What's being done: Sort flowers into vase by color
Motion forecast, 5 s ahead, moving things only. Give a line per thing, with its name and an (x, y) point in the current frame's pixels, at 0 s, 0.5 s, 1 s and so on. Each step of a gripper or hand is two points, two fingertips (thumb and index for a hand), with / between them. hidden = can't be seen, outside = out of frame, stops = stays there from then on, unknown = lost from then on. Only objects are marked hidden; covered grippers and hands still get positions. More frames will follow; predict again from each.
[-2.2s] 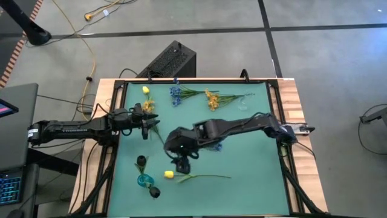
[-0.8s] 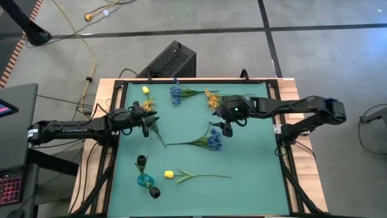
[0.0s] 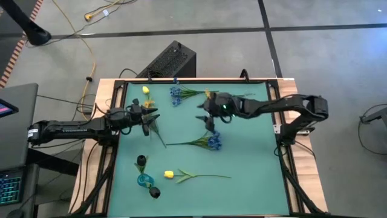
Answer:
blue flower bunch: (185, 93) (185, 93) (185, 93) (185, 93) (181, 94) (176, 96) (176, 96) (176, 96) (176, 96) (175, 91) (170, 70)
human hand: outside (215, 216)/(221, 208) (215, 207)/(221, 196) (215, 205)/(221, 194) (215, 210)/(221, 202) outside (214, 208)/(220, 198) (213, 204)/(219, 194) (212, 202)/(218, 193) (213, 205)/(220, 195) (214, 210)/(221, 197)
robot's right gripper: (195, 117)/(197, 107) (197, 96)/(199, 88) (202, 94)/(203, 86) (203, 96)/(203, 90) (199, 94)/(199, 94) (191, 84)/(191, 84) (195, 91)/(196, 87) (199, 96)/(199, 90) (198, 96)/(198, 90) (200, 94)/(200, 94) (193, 79)/(193, 79)

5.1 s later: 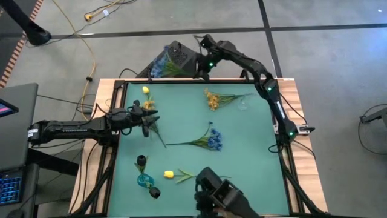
blue flower bunch: (169, 67) (160, 78) (159, 78) (144, 87) (135, 92) (132, 91) (130, 92) (129, 97) (130, 96) (133, 98) (117, 116)
robot's left gripper: (158, 112)/(160, 117) (160, 116)/(161, 121) (159, 116)/(160, 121) (157, 106)/(159, 111) (153, 102)/(155, 107) (151, 101)/(152, 107) (150, 99)/(152, 105) (151, 101)/(152, 106) (152, 106)/(152, 106) (146, 111)/(146, 111) (118, 138)/(118, 138)
robot's right gripper: (192, 79)/(192, 79) (188, 91)/(188, 90) (185, 98)/(185, 98) (168, 100)/(167, 99) (158, 106)/(158, 106) (156, 108)/(156, 107) (155, 108)/(155, 108) (154, 110)/(154, 110) (154, 112)/(154, 106) (173, 115)/(173, 106) (167, 134)/(169, 122)

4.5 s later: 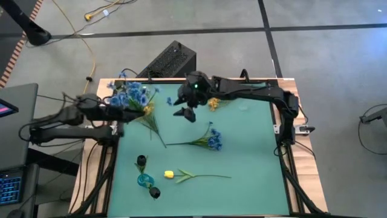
blue flower bunch: (133, 98) (116, 118) (98, 137) (96, 155) (110, 167) (117, 171) (126, 176) stops
robot's left gripper: (145, 112)/(145, 112) (117, 139)/(117, 139) (109, 157)/(109, 157) (117, 176)/(117, 176) (132, 177)/(132, 177) (134, 178)/(134, 178) (138, 181)/(138, 181) (140, 181)/(140, 181) (141, 181)/(141, 181) (140, 180)/(140, 180) (141, 179)/(137, 183)
robot's right gripper: (173, 117)/(174, 107) (167, 134)/(169, 122) (166, 137)/(171, 126) (164, 134)/(169, 124) (164, 136)/(170, 125) stops

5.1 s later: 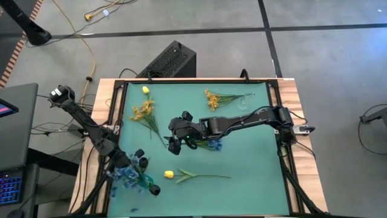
blue flower bunch: (203, 140) (203, 140) (203, 140) (203, 140) (203, 140) (203, 140) (203, 140) (203, 142) (203, 143) (204, 124) (197, 118)
robot's left gripper: (142, 179)/(137, 183) (140, 176)/(135, 181) (135, 170)/(130, 176) (132, 152)/(128, 158) (138, 131)/(137, 138) (152, 124)/(152, 131) (157, 124)/(157, 131) (157, 126)/(157, 133) (156, 130)/(156, 136) (154, 127)/(153, 133) (155, 122)/(156, 126)
robot's right gripper: (164, 138)/(170, 127) (165, 139)/(171, 128) (171, 141)/(176, 131) (178, 145)/(181, 133) (187, 146)/(189, 135) (190, 145)/(191, 135) (195, 148)/(195, 138) (192, 147)/(192, 140) (194, 144)/(194, 143) (195, 124)/(195, 123) (191, 121)/(191, 120)

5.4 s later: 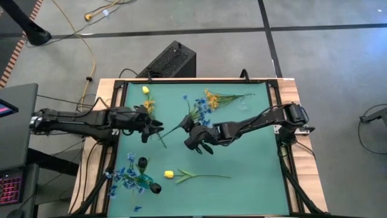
blue flower bunch: (190, 116) (186, 115) (184, 115) (183, 115) (181, 110) (177, 102) (144, 95) (146, 123) (148, 127) (149, 125) (148, 122)
robot's left gripper: (163, 124)/(163, 128) (168, 126)/(169, 129) (170, 129)/(170, 133) (170, 131)/(170, 132) (170, 131)/(170, 131) (170, 124)/(170, 124) (148, 115)/(148, 116) (147, 141)/(147, 141) (151, 153)/(151, 153) (151, 147)/(151, 147) (148, 135)/(148, 135)
robot's right gripper: (182, 124)/(181, 124) (175, 125)/(174, 124) (174, 125)/(173, 124) (174, 125)/(173, 124) (174, 132)/(173, 131) (176, 142)/(172, 135) (183, 152)/(182, 142) (183, 153)/(181, 143) (181, 153)/(180, 143) (181, 157)/(179, 147) (181, 158)/(180, 148)

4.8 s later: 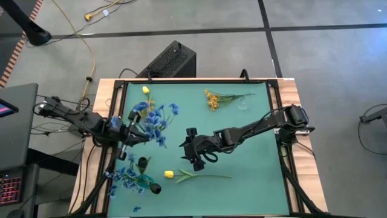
blue flower bunch: (127, 180) (127, 180) (127, 180) (127, 180) (127, 180) (127, 180) (127, 180) (127, 180) (128, 180) (131, 159) (145, 132)
blue flower bunch: (150, 124) (146, 119) (143, 117) (144, 118) (145, 119) (145, 119) (145, 119) (145, 120) (146, 122) (139, 112) (128, 108)
teal glass vase: (145, 180) (145, 180) (145, 180) (145, 180) (145, 180) (145, 180) (145, 180) (146, 181) (146, 182) (151, 164) (159, 147)
black tulip: (143, 167) (143, 167) (143, 167) (143, 167) (143, 167) (143, 167) (143, 167) (143, 167) (143, 168) (144, 148) (158, 122)
black tulip: (153, 187) (153, 187) (153, 187) (153, 187) (153, 187) (153, 187) (153, 187) (153, 187) (153, 187) (143, 166) (158, 135)
robot's left gripper: (149, 139)/(149, 139) (146, 133)/(146, 133) (144, 133)/(144, 133) (144, 134)/(144, 134) (145, 134)/(145, 134) (145, 134)/(145, 134) (145, 134)/(145, 134) (145, 135)/(145, 135) (145, 136)/(145, 136) (145, 134)/(145, 134) (134, 114)/(134, 114)
robot's right gripper: (181, 158)/(180, 148) (179, 164)/(177, 154) (162, 178)/(159, 167) (152, 186)/(147, 171) (147, 185)/(144, 169) (148, 190)/(143, 173) (144, 190)/(140, 174) (143, 193)/(139, 177) (142, 191)/(138, 178) (140, 179)/(138, 167) (156, 152)/(154, 141)

